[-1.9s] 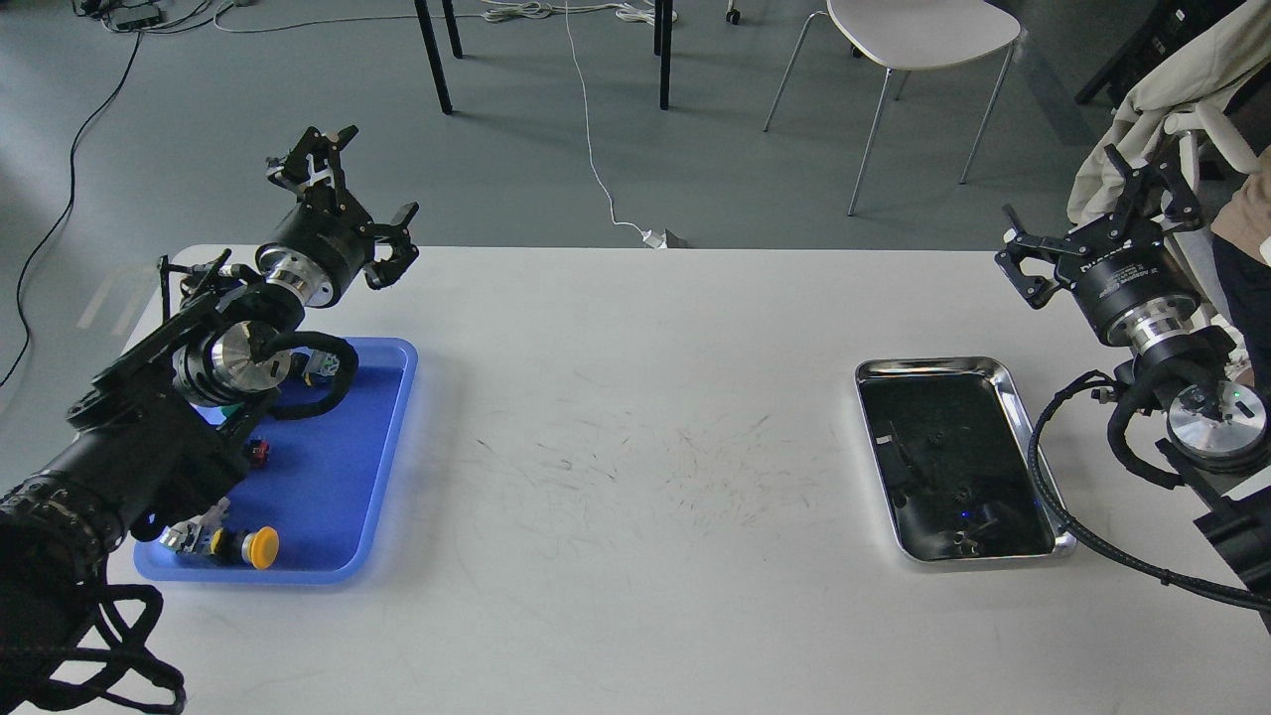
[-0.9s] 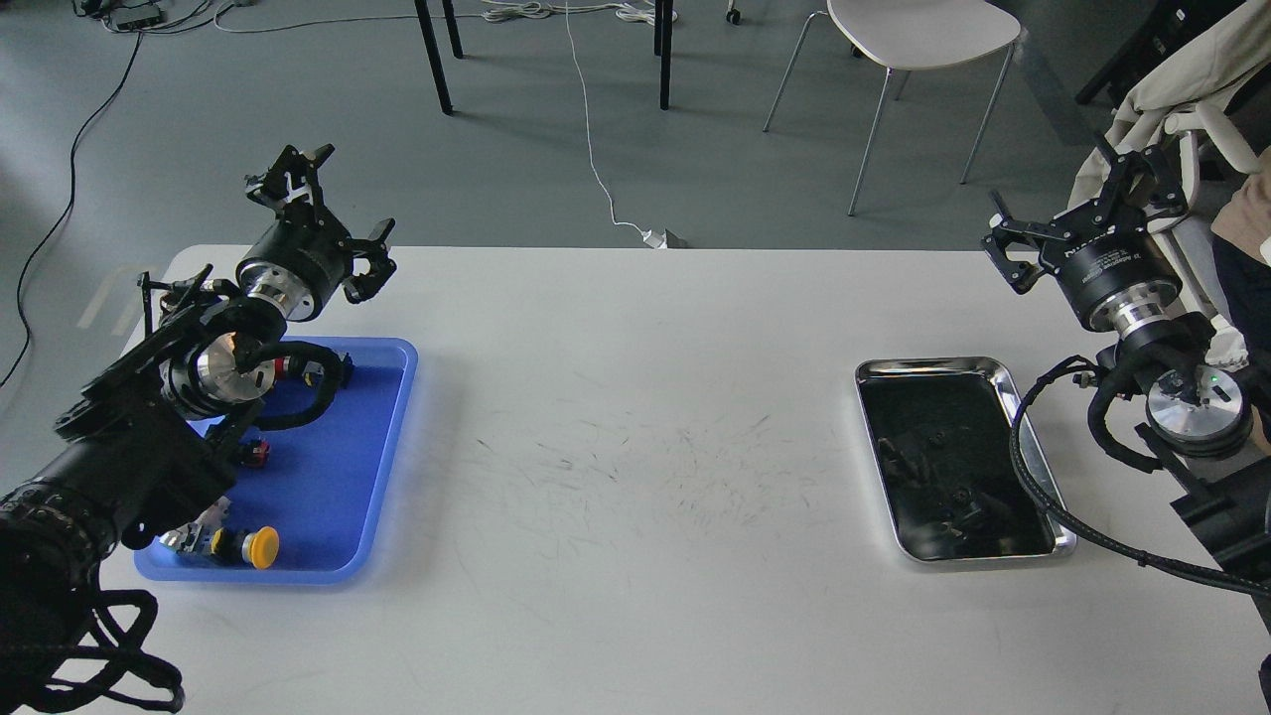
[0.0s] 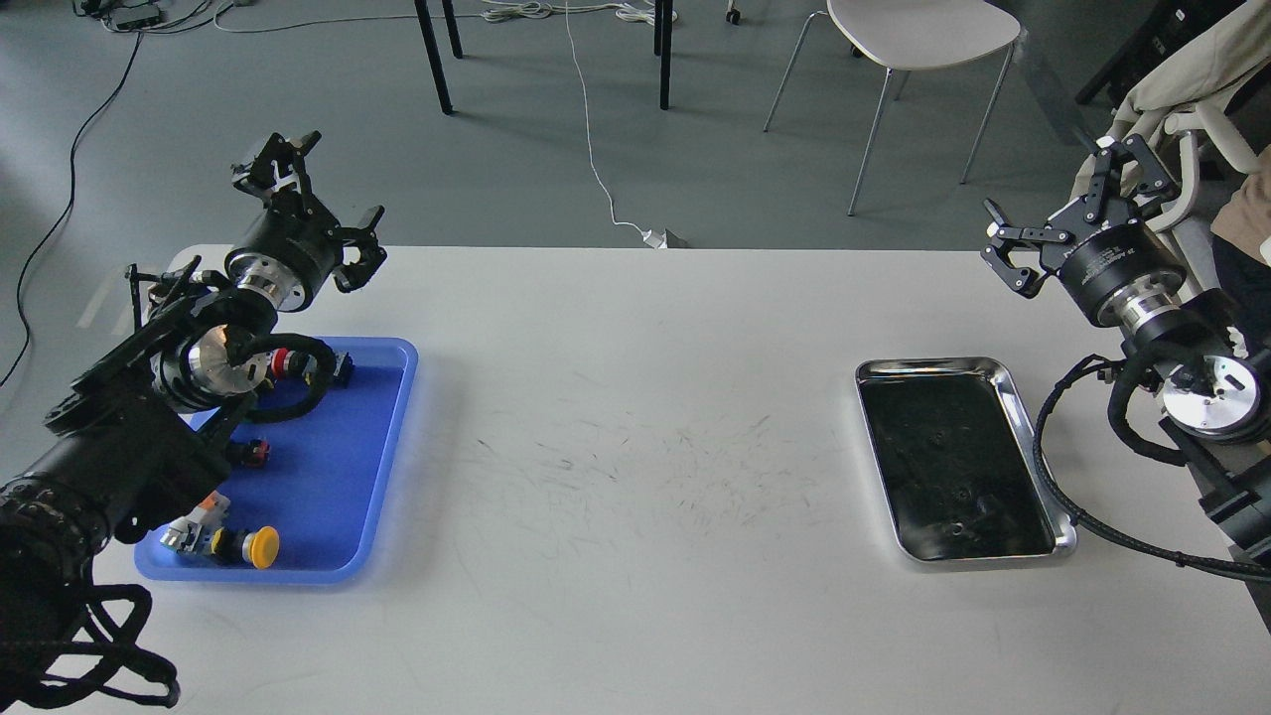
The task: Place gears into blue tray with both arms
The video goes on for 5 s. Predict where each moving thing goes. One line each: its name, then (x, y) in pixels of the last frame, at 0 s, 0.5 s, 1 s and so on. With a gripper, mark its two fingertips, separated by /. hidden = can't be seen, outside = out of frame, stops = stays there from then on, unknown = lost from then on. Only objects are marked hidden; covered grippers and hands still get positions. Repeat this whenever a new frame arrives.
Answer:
small black gear: (933, 439) (933, 439) (933, 439) (933, 439) (933, 439) (933, 439) (933, 439) (928, 436) (858, 383) (771, 326) (674, 363)
robot's left gripper: (310, 143)/(372, 208) (291, 136)/(354, 202) (265, 132)/(330, 199) (268, 131)/(333, 198) (266, 133)/(330, 200) (254, 131)/(319, 198) (251, 131)/(317, 198) (253, 138)/(318, 205) (251, 141)/(316, 208) (247, 141)/(312, 208) (239, 138)/(304, 205)
robot's right gripper: (1076, 128)/(994, 196) (946, 109)/(935, 195) (886, 213)/(955, 239) (937, 361)/(1018, 355) (923, 415)/(999, 407) (906, 430)/(971, 417) (918, 444)/(974, 434) (932, 437)/(945, 435) (940, 420)/(941, 420) (792, 323)/(793, 323) (556, 401)/(557, 401)

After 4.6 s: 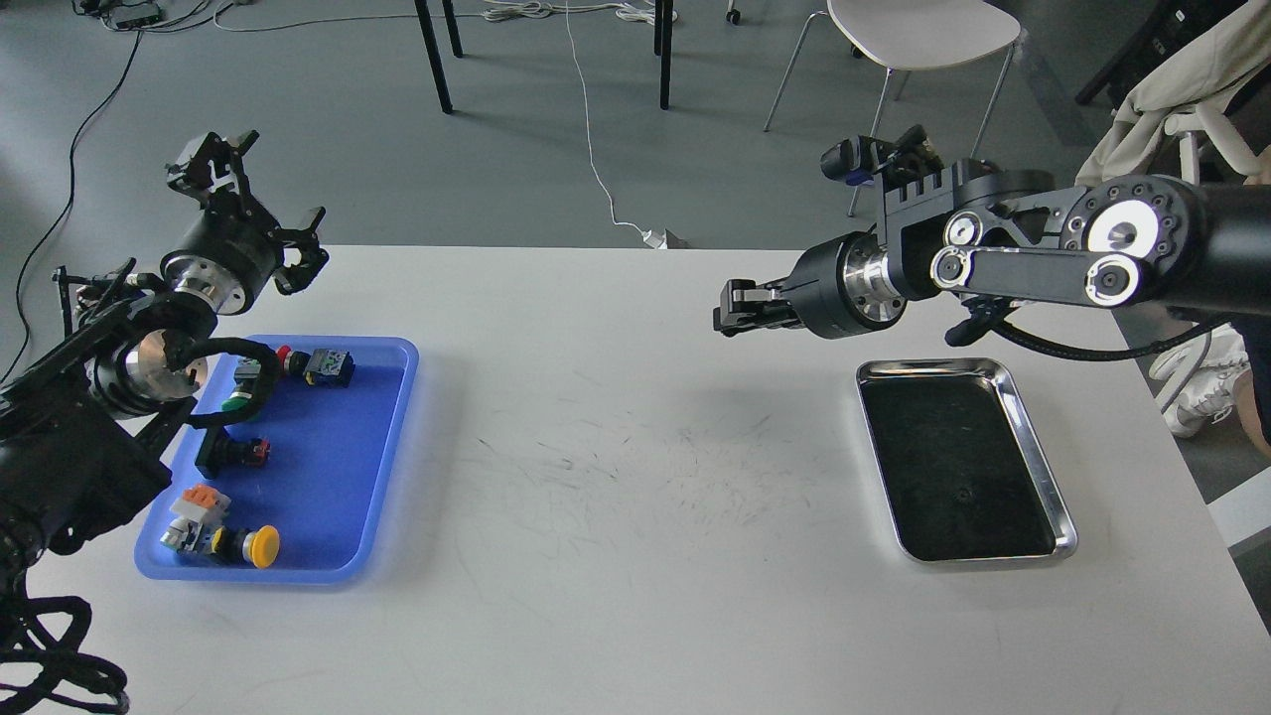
small black gear: (725, 326) (660, 373) (594, 420) (550, 472) (563, 485) (576, 496) stops
robot's left gripper: (248, 142)/(313, 209) (238, 138)/(303, 205) (240, 136)/(306, 204) (246, 137)/(311, 205) (244, 137)/(310, 204) (247, 138)/(312, 205) (249, 140)/(313, 207) (257, 136)/(319, 204) (408, 93)/(440, 173) (538, 212)/(510, 265) (598, 442)/(547, 410)
robot's right gripper: (729, 321)/(730, 321) (558, 407)/(560, 407) (564, 388)/(566, 389) (549, 464)/(554, 466) (566, 485)/(579, 491) (554, 467)/(611, 495) (517, 337)/(574, 377) (710, 128)/(737, 200) (1140, 50)/(1063, 140) (1257, 162)/(1152, 225) (1243, 167)/(1143, 230)

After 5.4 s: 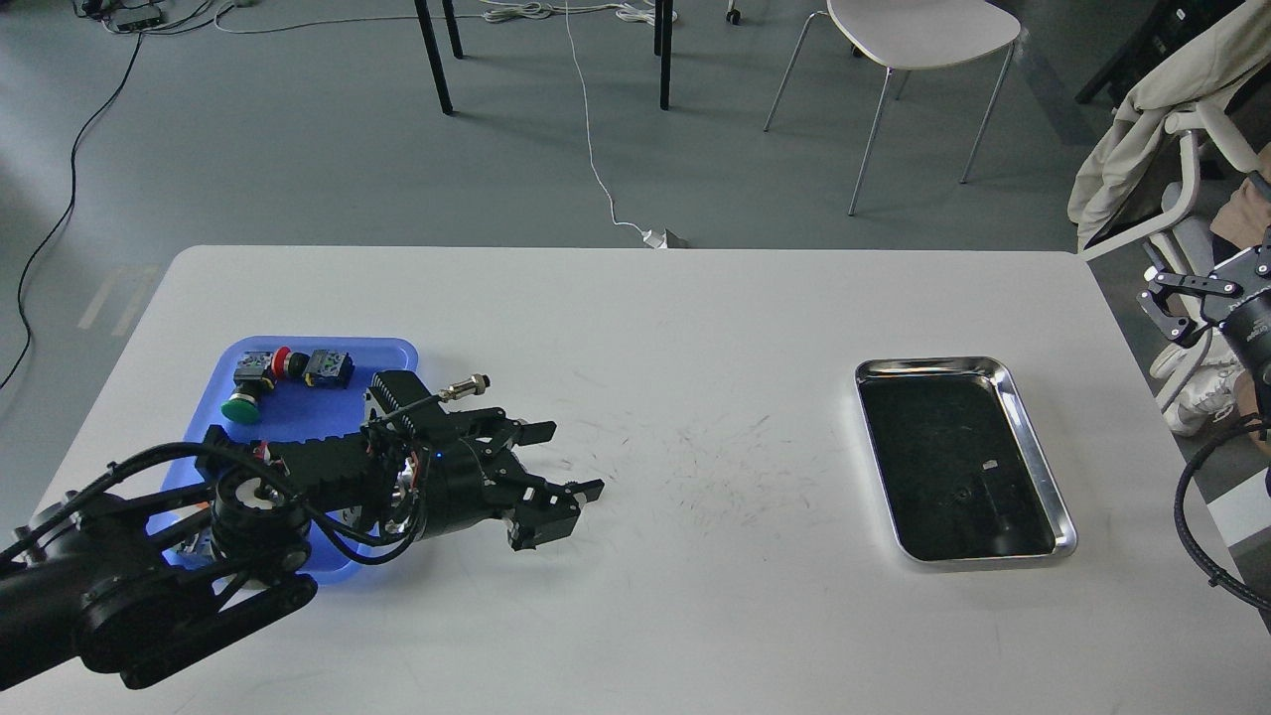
small black gear: (572, 491) (572, 491) (572, 490) (574, 489) (562, 469) (475, 343) (389, 381) (322, 417) (314, 427) stops
robot's left gripper: (598, 487)/(554, 436) (612, 506)/(574, 461) (601, 513)/(572, 480) (584, 503)/(580, 498) (569, 461)/(566, 458) (472, 337)/(468, 334) (353, 383)/(349, 381) (332, 413)/(327, 411) (332, 422)/(307, 416) (341, 410)/(288, 398) (321, 197)/(265, 215)

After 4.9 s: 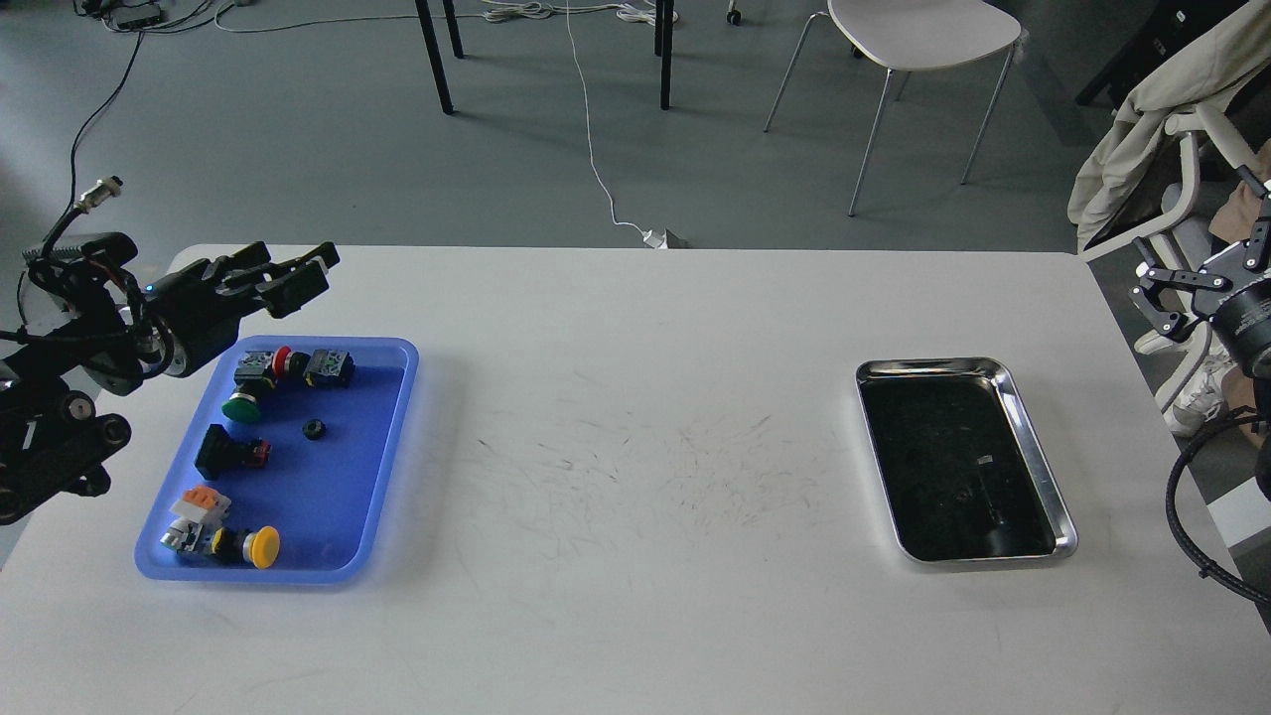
small black gear: (963, 493) (963, 493) (963, 493) (963, 493) (963, 493) (963, 493) (960, 493) (949, 463) (789, 421) (621, 418) (558, 439)
robot's left gripper: (328, 246)/(266, 249) (327, 94)/(342, 170) (311, 80)/(357, 159) (300, 80)/(346, 160) stops
robot's right gripper: (1241, 170)/(1144, 235) (1199, 138)/(1110, 211) (886, 320)/(934, 359) (893, 455)/(963, 442) (926, 484)/(997, 472) (924, 491)/(982, 480) (935, 497)/(966, 491) (953, 491)/(954, 491) (839, 372)/(841, 371) (576, 430)/(578, 430) (568, 437)/(570, 437)

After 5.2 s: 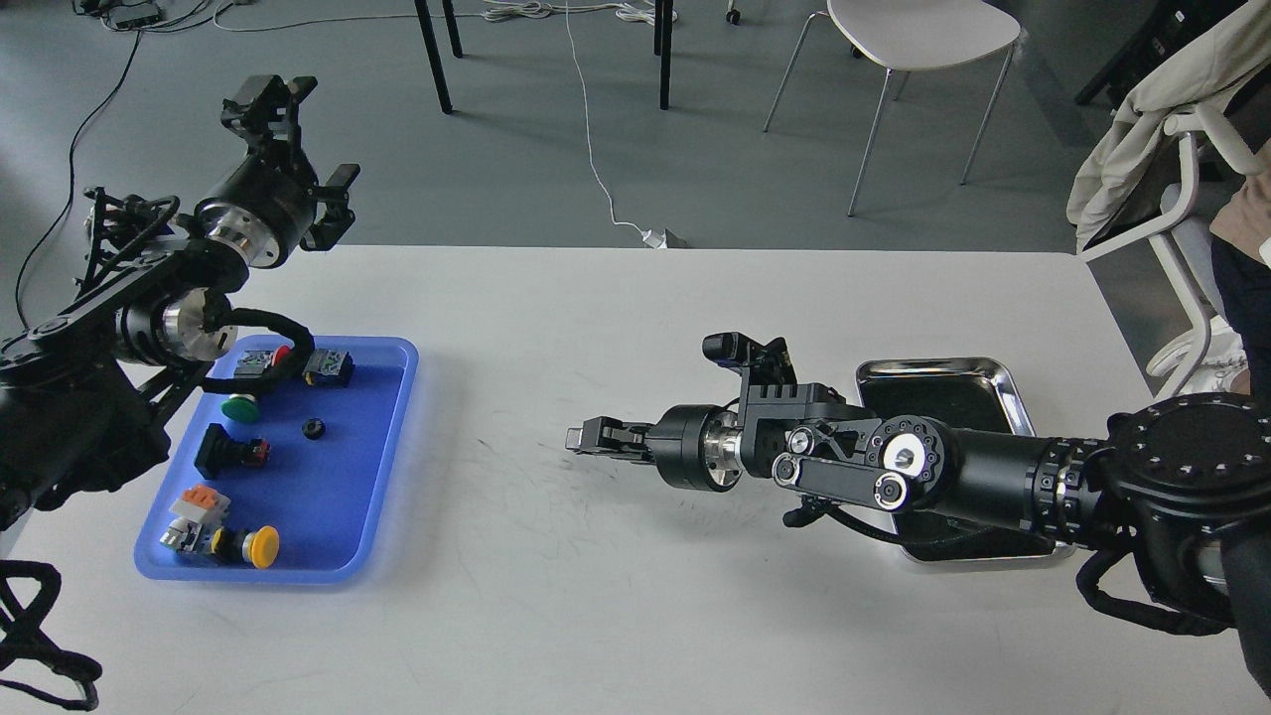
small black gear: (578, 445) (556, 475) (570, 494) stops
robot's left gripper: (303, 86)/(347, 165) (299, 83)/(344, 162) (299, 83)/(344, 162) (299, 84)/(344, 163) (299, 86)/(344, 164) (332, 81)/(374, 160) (484, 139)/(475, 208) (634, 442)/(582, 396) (629, 478)/(582, 420) (603, 505)/(561, 460) (592, 502)/(566, 476)
robot's right gripper: (576, 443)/(579, 443) (552, 473)/(559, 476) (560, 484)/(590, 497) (541, 441)/(596, 470) (598, 241)/(638, 294) (1007, 45)/(957, 132) (1230, 196)/(1127, 252) (1231, 244)/(1131, 296) stops

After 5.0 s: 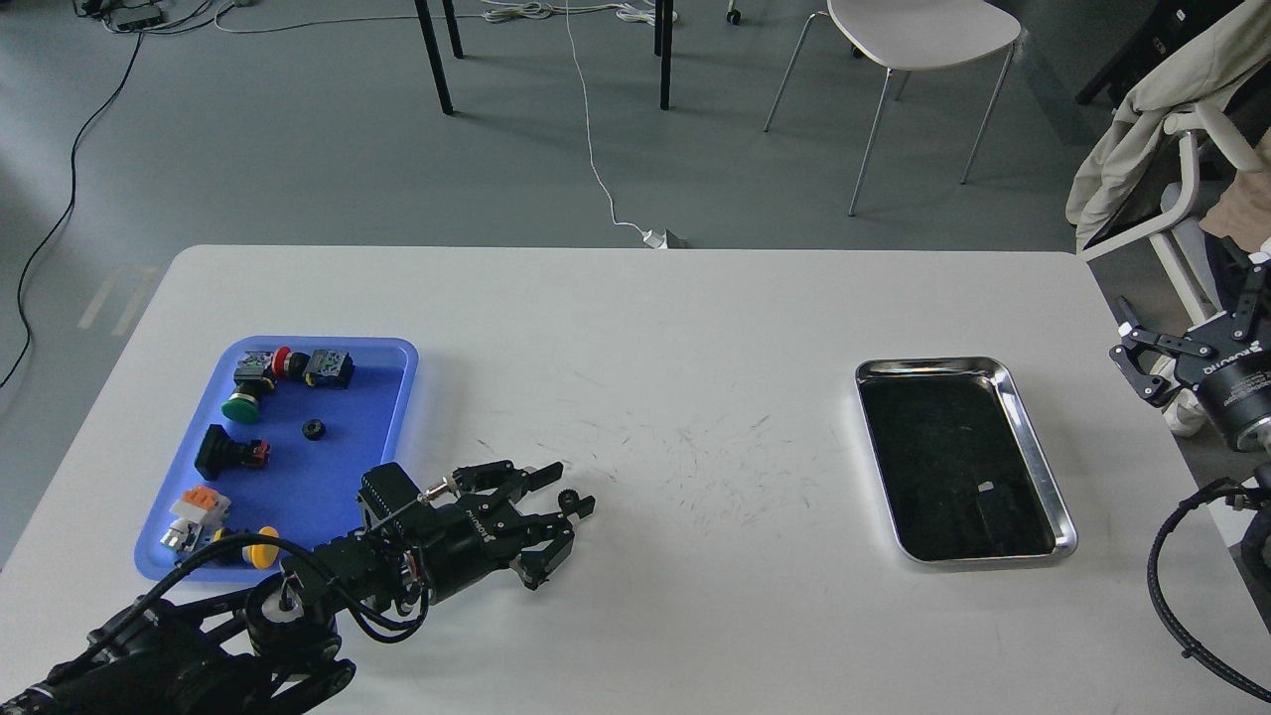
small black gear: (568, 500) (566, 487) (516, 401) (394, 297) (263, 294) (327, 427) (314, 460) (310, 466) (307, 472) stops
robot's left gripper: (591, 502)/(566, 476) (577, 498)/(573, 494) (558, 408)/(554, 404) (365, 257)/(360, 257) (259, 285)/(256, 290) (328, 425)/(323, 427) (317, 451)/(310, 452) (326, 456)/(306, 459) (321, 447)/(275, 455) (304, 287)/(248, 309) (225, 63)/(252, 146)
robot's right gripper: (1225, 240)/(1127, 294) (1226, 239)/(1128, 293) (1228, 236)/(1129, 290) (1231, 232)/(1132, 287) (1233, 221)/(1134, 278) (1230, 218)/(1131, 276) (1232, 216)/(1133, 273) (1245, 199)/(1143, 258) (1243, 200)/(1142, 259) (1243, 194)/(1141, 254) (1221, 179)/(1119, 237)

